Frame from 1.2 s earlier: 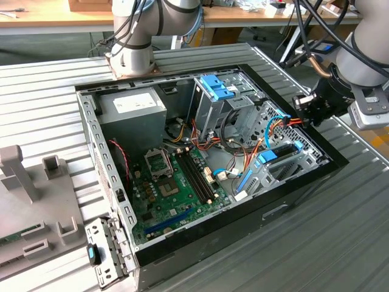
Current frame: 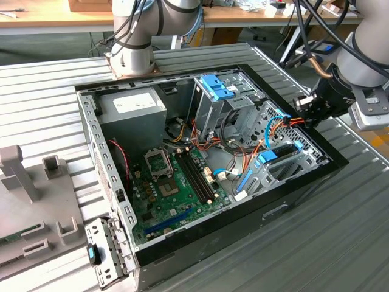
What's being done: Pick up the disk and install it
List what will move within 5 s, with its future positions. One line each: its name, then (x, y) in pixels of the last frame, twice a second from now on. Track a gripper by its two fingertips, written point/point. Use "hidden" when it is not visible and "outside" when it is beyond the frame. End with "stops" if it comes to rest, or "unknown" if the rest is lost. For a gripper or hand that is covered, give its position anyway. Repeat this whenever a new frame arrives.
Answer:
gripper: (308, 119)/(311, 119) (311, 115)/(314, 114) (308, 115)/(311, 115) (303, 117)/(306, 117) (301, 118)/(304, 118) (303, 120)/(307, 119) (308, 123)/(312, 123) (312, 126)/(316, 126) (316, 129)/(319, 130) stops

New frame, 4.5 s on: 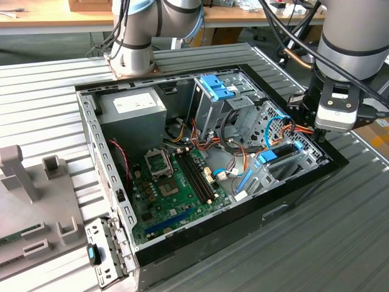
multicolored SATA power cable: (283, 130) (281, 131) (278, 132) (276, 133) (274, 134) stops
gripper: (316, 132)/(320, 132) (316, 132)/(320, 133) (313, 133)/(317, 133) (304, 139)/(308, 140) (300, 143)/(303, 144) (300, 143)/(303, 145) (298, 144)/(301, 146) (298, 146)/(302, 148) (295, 144)/(298, 146) stops

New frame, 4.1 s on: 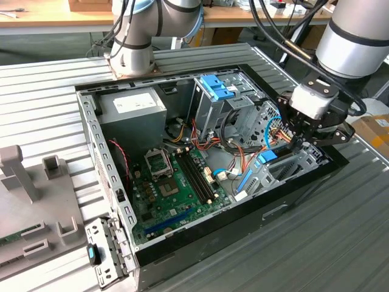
gripper: (294, 143)/(297, 145) (295, 145)/(298, 147) (295, 146)/(298, 148) (293, 144)/(296, 147) (293, 142)/(296, 144) (293, 141)/(295, 144) (292, 140)/(295, 142) (293, 141)/(295, 144) (291, 140)/(294, 142) (291, 140)/(293, 142) (288, 137)/(291, 140)

